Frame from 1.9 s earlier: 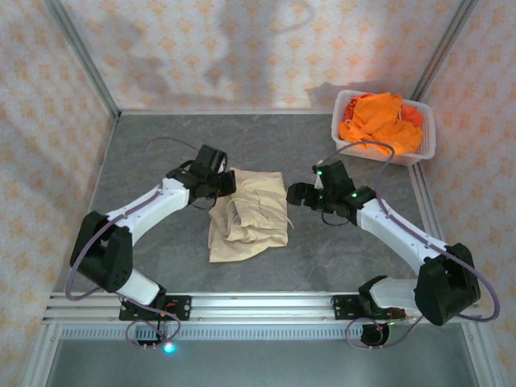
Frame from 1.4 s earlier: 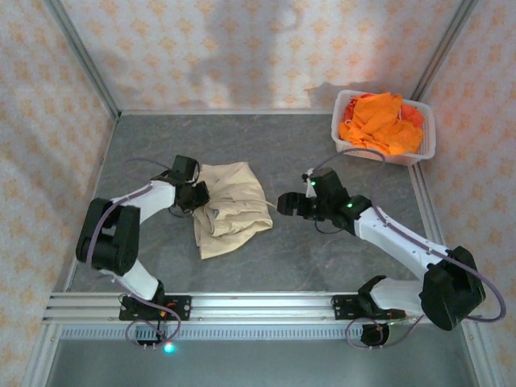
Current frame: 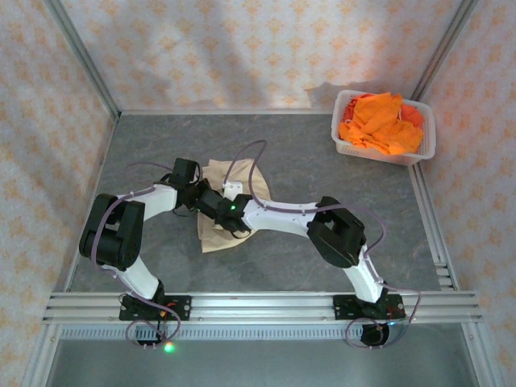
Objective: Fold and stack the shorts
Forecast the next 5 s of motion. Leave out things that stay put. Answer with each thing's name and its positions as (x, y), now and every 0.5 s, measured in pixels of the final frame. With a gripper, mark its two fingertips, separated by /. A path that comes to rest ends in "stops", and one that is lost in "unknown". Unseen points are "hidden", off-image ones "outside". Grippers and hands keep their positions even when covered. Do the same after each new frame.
beige shorts: (233, 204) (235, 204) (235, 205) (235, 207) (232, 207) (231, 205) (231, 205) (231, 205) (306, 198) (373, 206) (385, 206)
robot's left gripper: (210, 196)/(210, 196) (211, 195)/(211, 195) (213, 196)/(213, 196) (216, 193)/(216, 193) (213, 192)/(219, 188) (194, 170)/(215, 158) (187, 181)/(208, 169) (189, 185)/(209, 173) (189, 186)/(210, 174) stops
robot's right gripper: (224, 211)/(237, 212) (233, 214)/(234, 214) (230, 212)/(230, 212) (222, 235)/(222, 235) (212, 242)/(220, 240) (227, 216)/(252, 209) (255, 199)/(273, 201) (262, 201)/(262, 201) (338, 191)/(338, 191) (404, 191)/(404, 191) (386, 147)/(419, 156)

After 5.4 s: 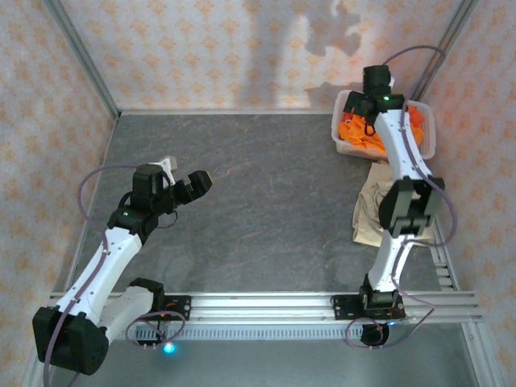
bright orange shorts: (381, 126) (377, 121) (362, 117) (304, 115) (249, 173) (227, 203) (227, 203) (234, 196) (245, 184) (257, 172) (259, 170)
robot's left gripper: (187, 189)/(209, 178) (187, 193)/(208, 182) (187, 196)/(208, 185) (187, 198)/(208, 187) (182, 195)/(203, 183) (181, 199)/(202, 186) (181, 208)/(202, 192) (179, 204)/(199, 188) (178, 200)/(198, 184) (185, 198)/(203, 183) (195, 201)/(213, 186)
robot's right gripper: (356, 106)/(385, 114) (354, 134)/(362, 136) (369, 106)/(369, 106) (307, 79)/(307, 79) (255, 102)/(261, 101) (284, 139)/(310, 139) (228, 233)/(246, 214) (220, 250)/(228, 239) (246, 196)/(246, 196) (292, 167)/(314, 166) (289, 209)/(313, 198)

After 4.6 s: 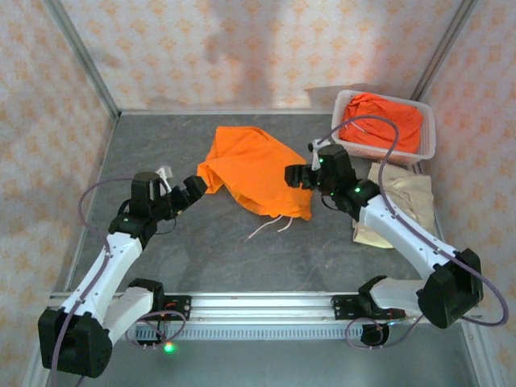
bright orange shorts: (259, 170) (259, 170) (259, 170) (259, 170) (258, 170) (256, 170) (251, 171) (247, 173) (243, 176) (235, 184) (234, 192)
robot's left gripper: (187, 199)/(205, 184) (196, 199)/(213, 182) (185, 178)/(199, 169) (187, 184)/(201, 182) (198, 186)/(206, 184) (201, 174)/(201, 174) (194, 161)/(194, 161) (190, 163)/(190, 163) (189, 166)/(189, 166) (174, 156)/(175, 156) (176, 170)/(180, 170)
robot's right gripper: (289, 171)/(312, 169) (290, 209)/(313, 198) (293, 205)/(322, 202) (294, 205)/(322, 202) (296, 207)/(325, 204) (298, 209)/(323, 206) (287, 224)/(310, 215) (292, 224)/(307, 208) (299, 217)/(304, 212) (308, 186)/(308, 186) (321, 175)/(321, 175)

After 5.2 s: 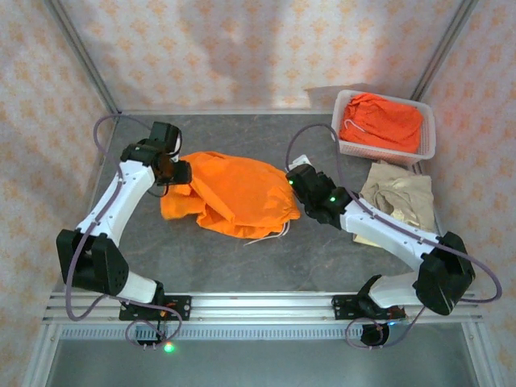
bright orange shorts: (232, 194) (230, 193) (230, 193) (230, 193) (228, 193) (226, 193) (223, 193) (217, 193) (207, 180) (202, 159) (203, 157)
robot's left gripper: (171, 178)/(185, 177) (159, 201)/(181, 189) (164, 227)/(171, 199) (171, 219)/(171, 201) (171, 193)/(171, 193) (167, 180)/(167, 180) (168, 181)/(168, 181) (161, 166)/(161, 166) (132, 108)/(132, 108) (100, 58)/(100, 58) (87, 42)/(87, 42)
robot's right gripper: (313, 180)/(317, 178) (297, 193)/(315, 187) (295, 195)/(313, 191) (292, 199)/(311, 198) (293, 207)/(315, 202) (292, 233)/(303, 216) (291, 221)/(294, 214) (294, 197)/(294, 197) (296, 155)/(296, 155) (291, 139)/(291, 139) (293, 131)/(293, 131)

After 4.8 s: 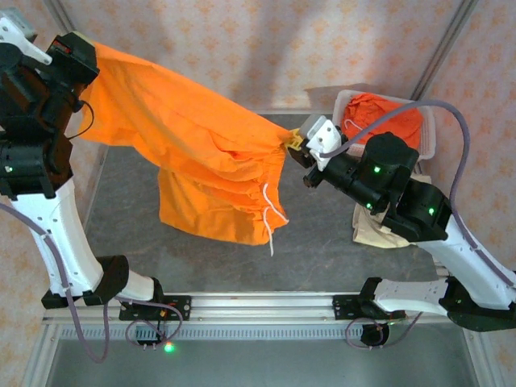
bright orange shorts: (198, 146) (210, 174) (222, 179) (235, 178) (237, 177) (238, 177) (241, 179) stops
robot's left gripper: (80, 39)/(80, 39) (137, 77)/(137, 77) (177, 106)/(180, 102) (169, 101)/(187, 82) (188, 191)/(208, 173) (189, 222)/(208, 204) (177, 225)/(197, 206) (166, 234)/(180, 210) (170, 256)/(177, 238) (174, 243)/(176, 239) (175, 229)/(175, 229)
robot's right gripper: (288, 135)/(288, 135) (302, 140)/(302, 140) (307, 143)/(307, 143) (310, 126)/(314, 125) (293, 133)/(318, 134) (278, 179)/(300, 183) (285, 200)/(305, 206) (286, 197)/(305, 207) (287, 191)/(306, 203) (289, 194)/(308, 206) (303, 198)/(319, 211)

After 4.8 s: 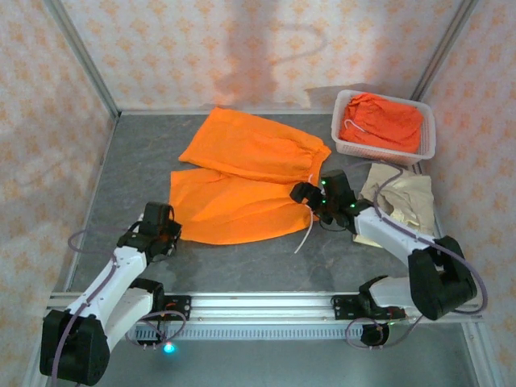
bright orange shorts: (244, 180) (244, 180) (244, 179) (244, 175) (240, 166) (229, 179) (232, 186) (238, 187) (240, 184) (243, 182) (244, 181)
robot's left gripper: (175, 233)/(175, 233) (175, 230)/(175, 230) (175, 230)/(175, 230) (172, 227)/(172, 227) (150, 189)/(150, 189) (136, 163)/(136, 163) (156, 154)/(156, 154) (178, 136)/(178, 136) (185, 135)/(197, 125) (175, 139)/(194, 117) (187, 196)/(205, 178)
robot's right gripper: (294, 194)/(315, 208) (312, 207)/(324, 219) (314, 213)/(320, 220) (319, 213)/(319, 213) (320, 182)/(320, 182) (324, 182)/(324, 182) (324, 185)/(324, 185) (325, 185)/(325, 185) (324, 164)/(334, 176) (304, 151)/(319, 171) (292, 162)/(309, 179)

